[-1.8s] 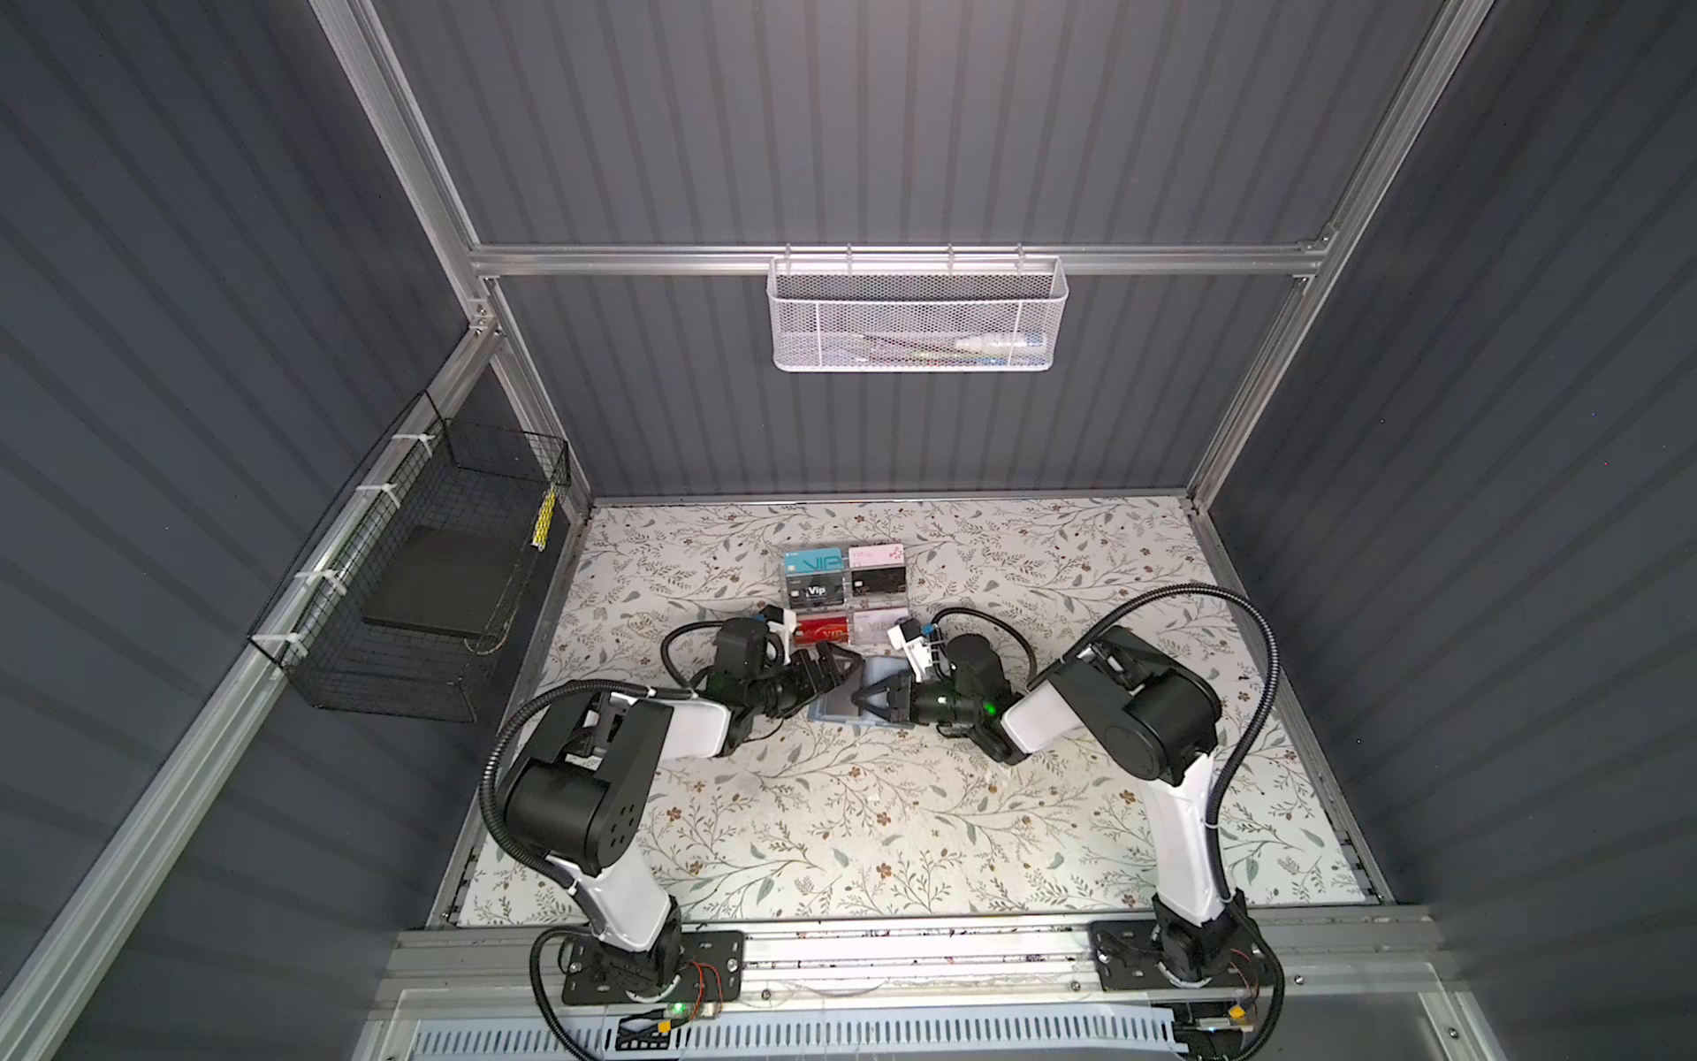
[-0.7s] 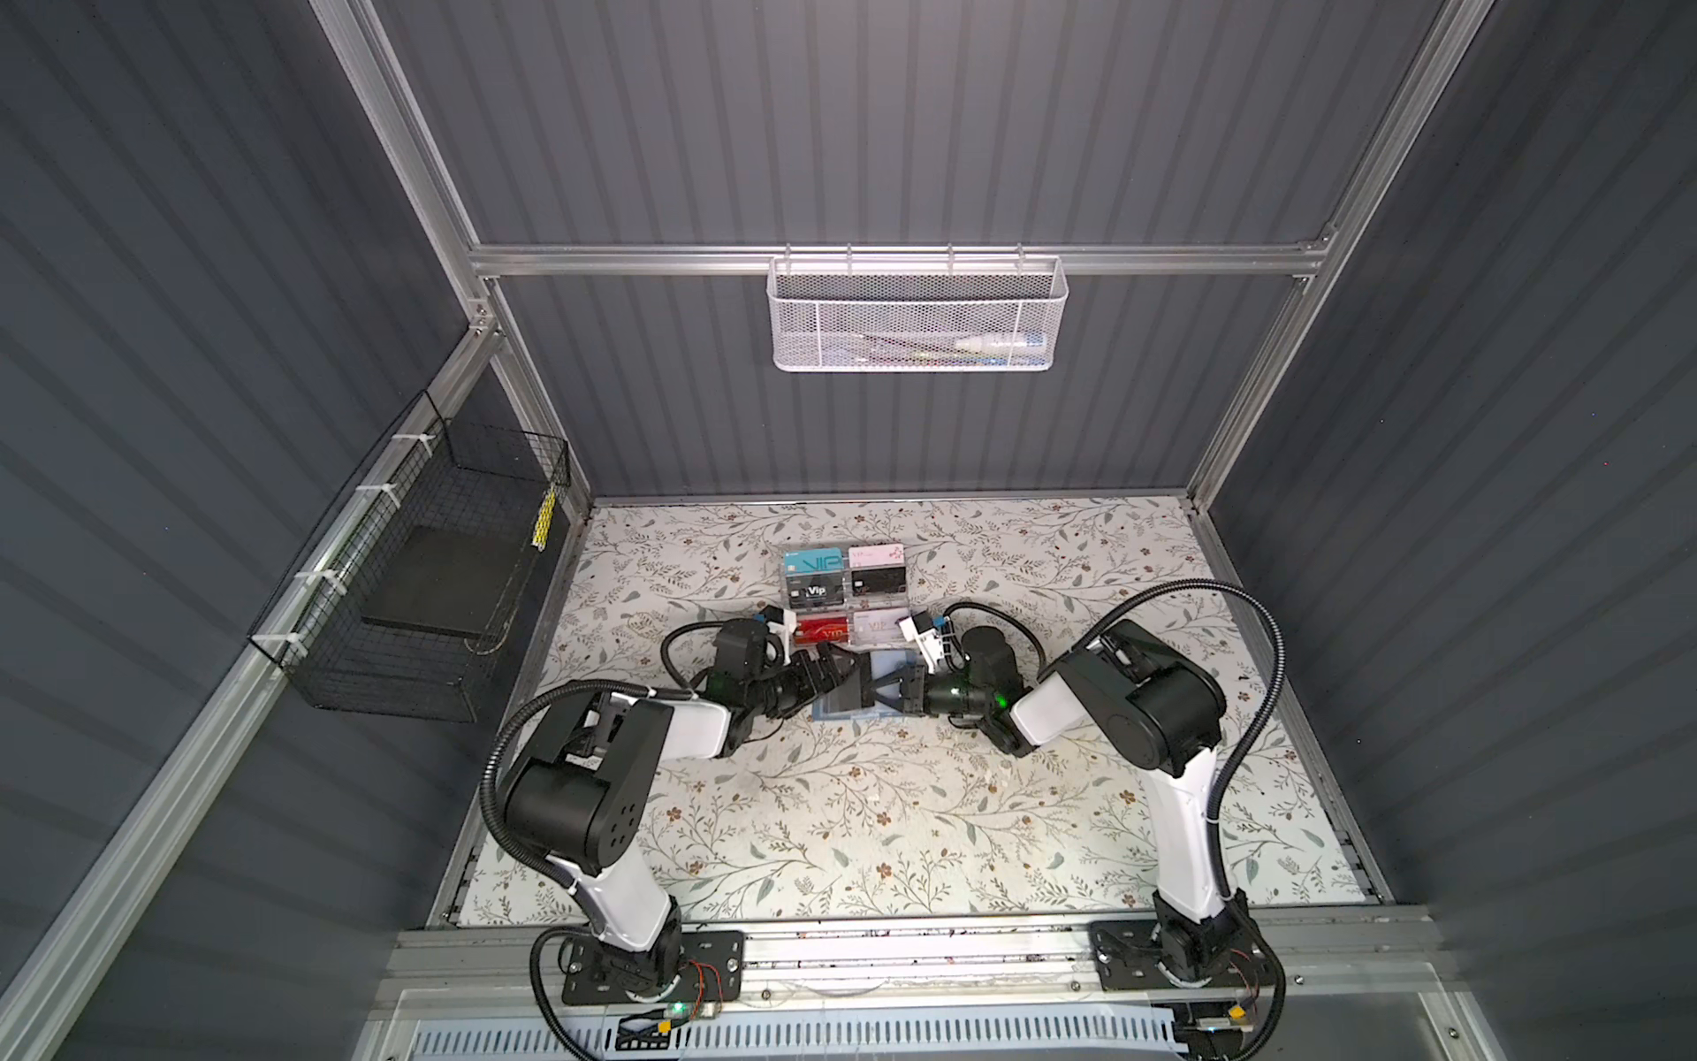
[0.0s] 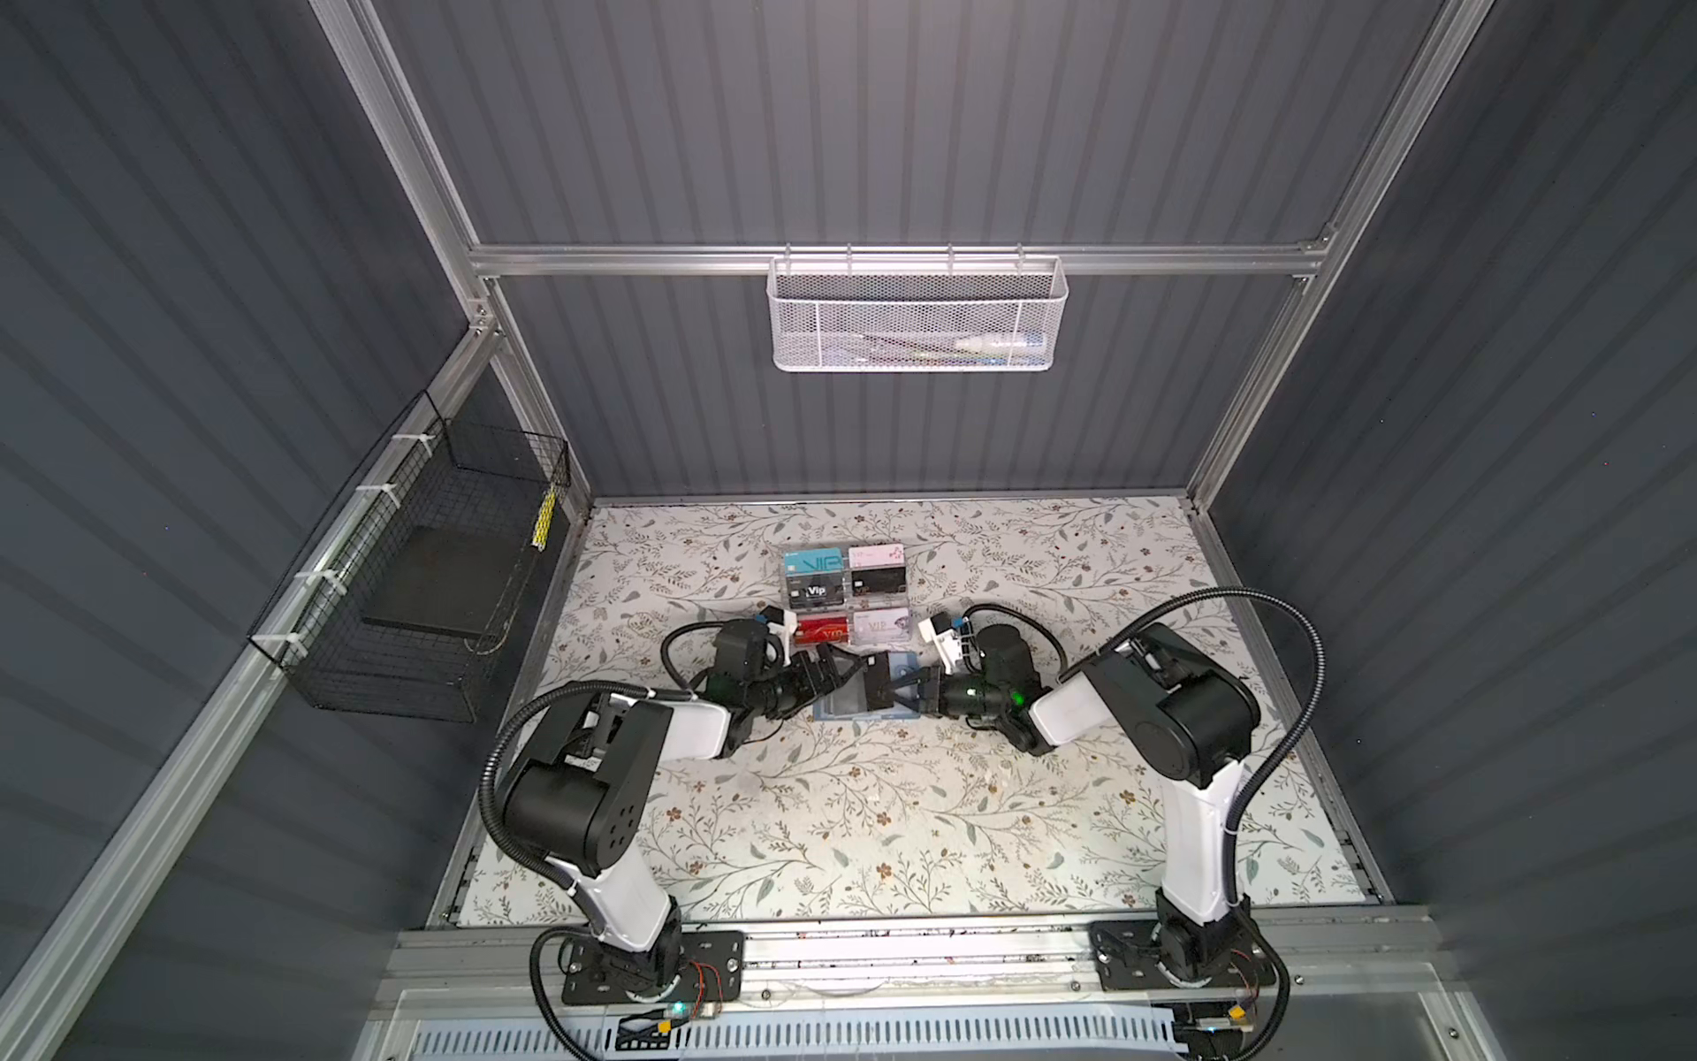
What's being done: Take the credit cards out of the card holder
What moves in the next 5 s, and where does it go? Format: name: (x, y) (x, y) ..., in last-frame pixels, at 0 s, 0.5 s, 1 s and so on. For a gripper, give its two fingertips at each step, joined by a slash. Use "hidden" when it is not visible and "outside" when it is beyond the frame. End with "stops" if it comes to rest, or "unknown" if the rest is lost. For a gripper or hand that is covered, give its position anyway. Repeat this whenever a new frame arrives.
black credit card: (872, 682) (889, 658) (903, 624) (909, 598) (890, 586) stops
robot's left gripper: (824, 686)/(861, 663) (817, 697)/(858, 674) (804, 695)/(849, 675) (798, 687)/(846, 671) (792, 689)/(842, 672) (816, 654)/(867, 650) stops
robot's right gripper: (883, 692)/(885, 692) (902, 689)/(903, 690) (916, 645)/(918, 644) (924, 589)/(926, 587) (903, 598)/(904, 595) (890, 575)/(890, 572) stops

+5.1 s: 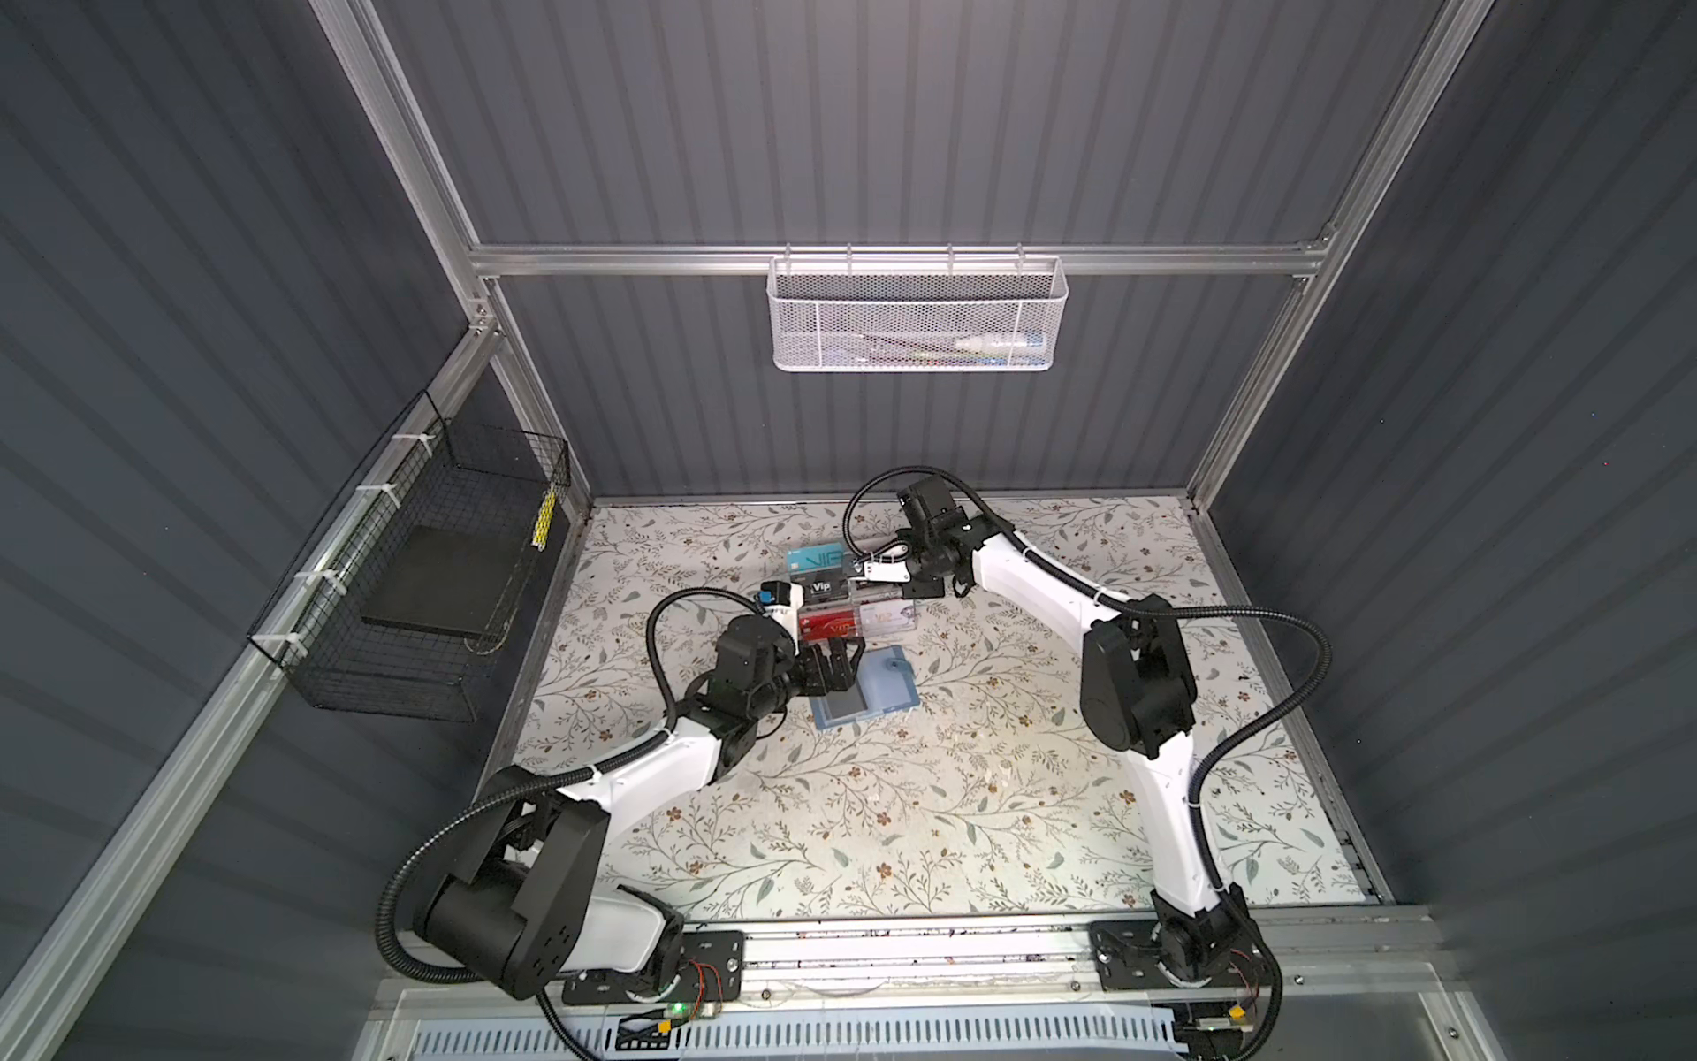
robot's left gripper: (810, 645)/(863, 643) (810, 646)/(863, 644) (806, 633)/(860, 631) (798, 627)/(854, 627) (795, 637)/(851, 637) (793, 641)/(851, 639) (783, 638)/(842, 637) (767, 646)/(827, 637) (780, 682)/(835, 668) (802, 699)/(849, 678) (802, 697)/(848, 676)
robot's right gripper: (896, 579)/(894, 566) (895, 570)/(894, 549) (894, 555)/(912, 493) (888, 552)/(936, 527) (865, 605)/(905, 603) (841, 576)/(878, 578) (833, 563)/(871, 565) (872, 575)/(920, 572) (905, 626)/(949, 621) (875, 692)/(920, 686) (868, 665)/(923, 658)

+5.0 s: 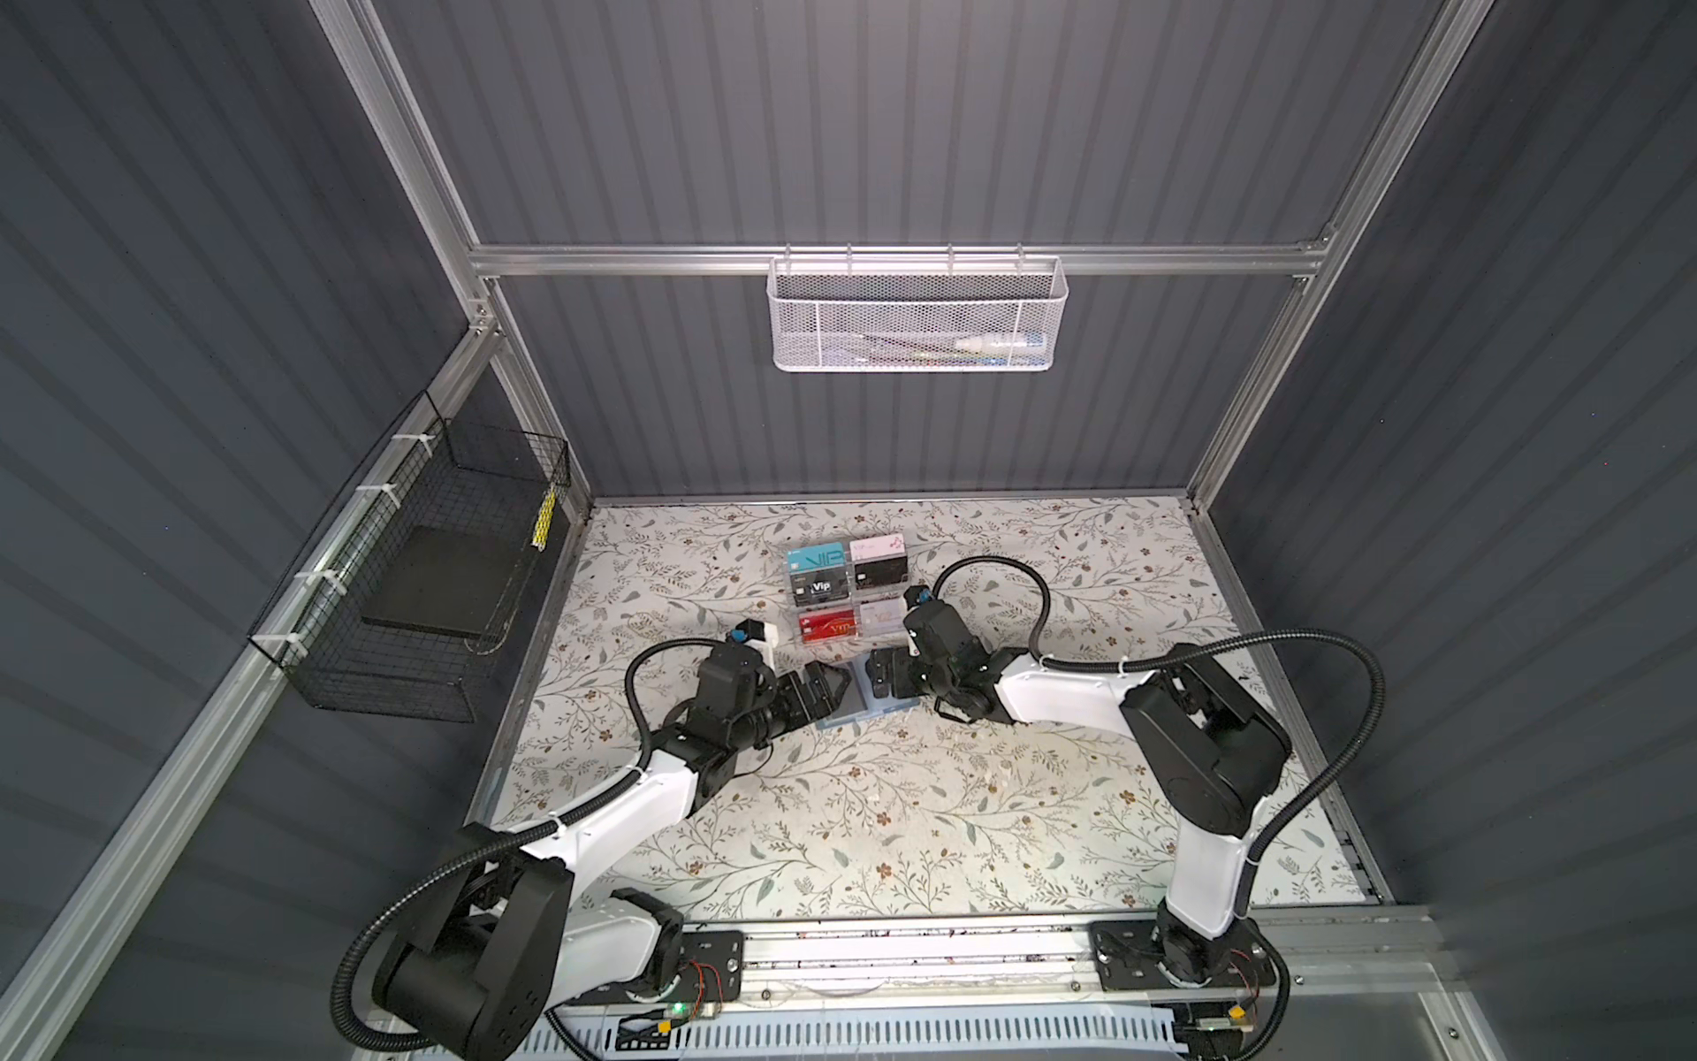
robot's right gripper: (868, 665)/(923, 658) (880, 665)/(921, 658) (894, 666)/(904, 664) (911, 702)/(914, 701) (919, 710)/(922, 708) (908, 704)/(913, 700) (918, 693)/(928, 686) (903, 683)/(936, 663) (911, 678)/(971, 658) (897, 709)/(946, 701) (879, 717)/(924, 712)

